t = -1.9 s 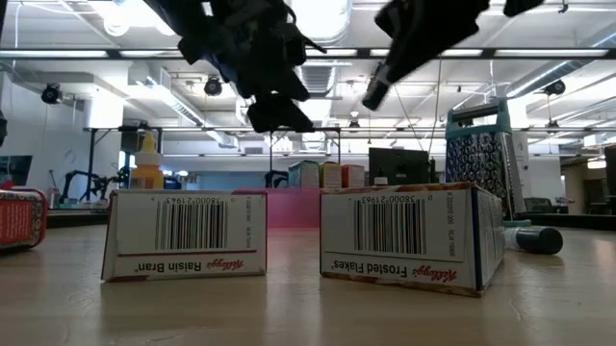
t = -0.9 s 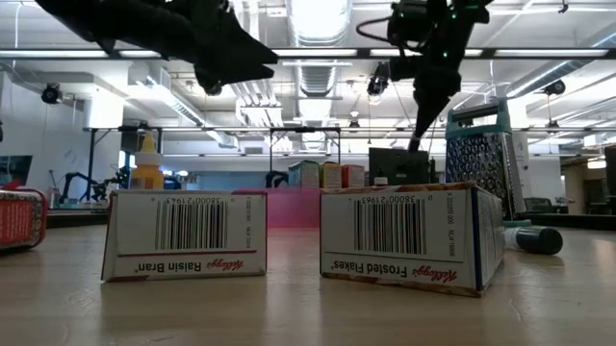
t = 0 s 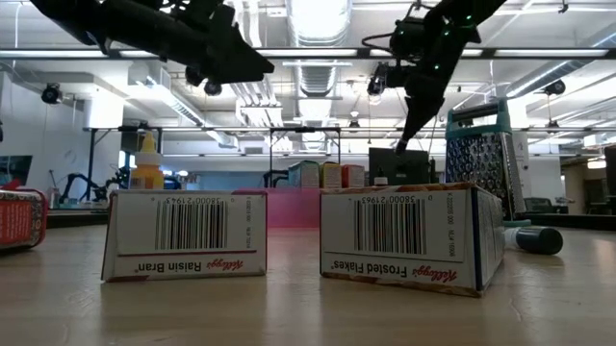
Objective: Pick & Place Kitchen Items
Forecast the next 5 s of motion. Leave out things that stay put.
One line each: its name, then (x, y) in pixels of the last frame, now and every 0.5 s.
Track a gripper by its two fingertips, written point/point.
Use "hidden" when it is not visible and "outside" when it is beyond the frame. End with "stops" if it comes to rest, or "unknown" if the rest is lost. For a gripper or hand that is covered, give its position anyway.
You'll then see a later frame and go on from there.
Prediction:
robot's right gripper: (404, 141)/(405, 141) (398, 167)/(399, 167) (402, 190)/(404, 190) (404, 205)/(406, 205) (403, 206)/(404, 206) (402, 206)/(403, 206) (402, 192)/(404, 192) (402, 192)/(404, 192) (400, 185)/(400, 185) (399, 169)/(399, 169) (408, 110)/(408, 110)

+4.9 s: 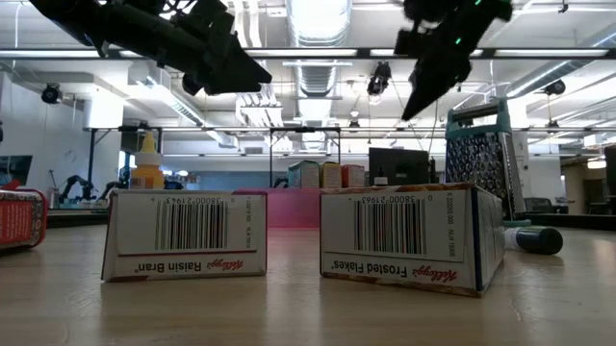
robot's right gripper: (404, 120)/(404, 120) (419, 138)/(419, 138) (407, 181)/(407, 181) (397, 200)/(397, 200) (403, 210)/(403, 210) (402, 210)/(402, 210) (405, 223)/(405, 223) (410, 210)/(410, 210) (411, 156)/(411, 156) (425, 140)/(425, 140) (454, 201)/(454, 201)

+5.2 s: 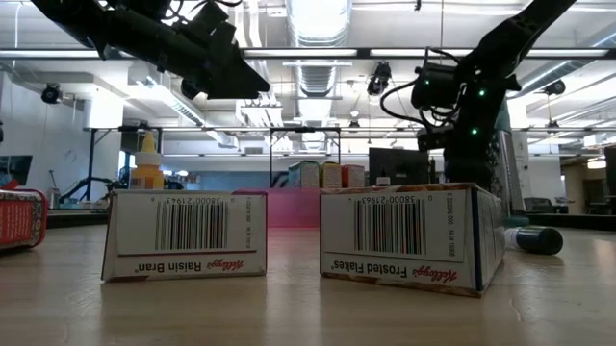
robot's right gripper: (453, 204)/(453, 204) (440, 205)/(440, 205) (425, 201)/(425, 201) (411, 195)/(411, 195) (403, 196)/(403, 196) (395, 210)/(395, 210) (392, 203)/(392, 203) (391, 205)/(391, 205) (430, 166)/(430, 166) (444, 114)/(444, 114) (440, 84)/(440, 84)

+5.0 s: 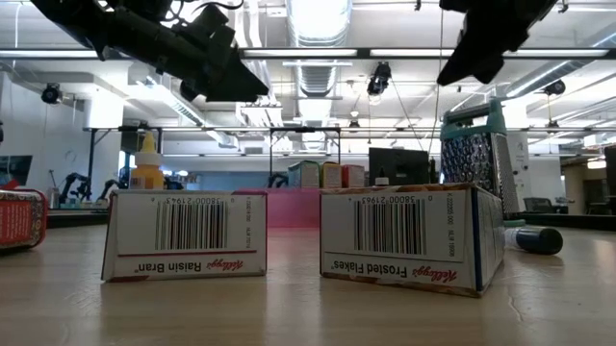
robot's left gripper: (255, 99)/(266, 92) (251, 111)/(262, 104) (251, 112)/(263, 102) (250, 122)/(259, 110) (250, 122)/(259, 110) (247, 126)/(257, 114) (247, 126)/(257, 114) (247, 126)/(257, 114) (249, 123)/(259, 110) (262, 97)/(262, 75) (291, 49)/(280, 18)
robot's right gripper: (440, 84)/(440, 84) (536, 102)/(536, 102) outside outside outside outside outside outside outside (498, 96)/(501, 101) outside

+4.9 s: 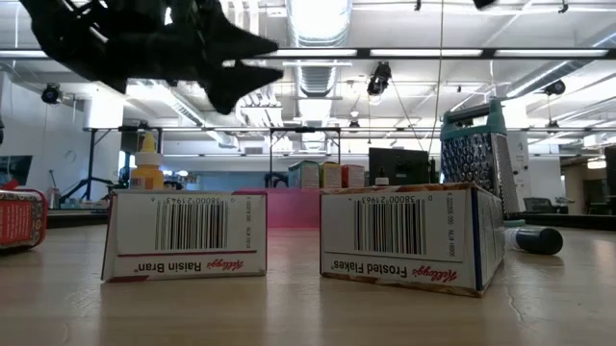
robot's left gripper: (284, 71)/(278, 44) outside outside outside outside outside outside outside outside (314, 70)/(313, 61) (313, 72)/(312, 63)
robot's right gripper: outside outside outside outside outside outside outside outside outside (511, 39)/(512, 58) outside

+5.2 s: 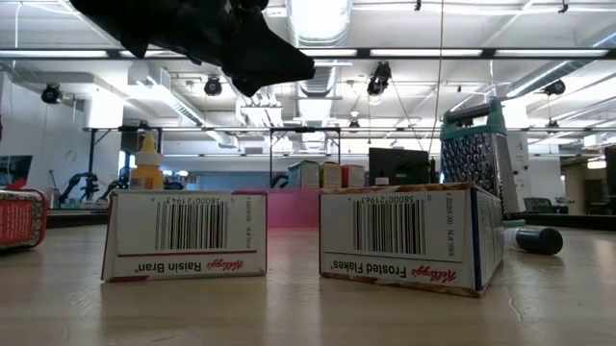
robot's left gripper: (312, 74)/(311, 65) (313, 70)/(313, 61) (313, 70)/(313, 61) (313, 70)/(313, 61) (313, 70)/(313, 61) (313, 70)/(313, 61) (313, 70)/(313, 61) (313, 70)/(313, 61) (314, 69)/(313, 60) (312, 34)/(309, 21) (338, 1)/outside

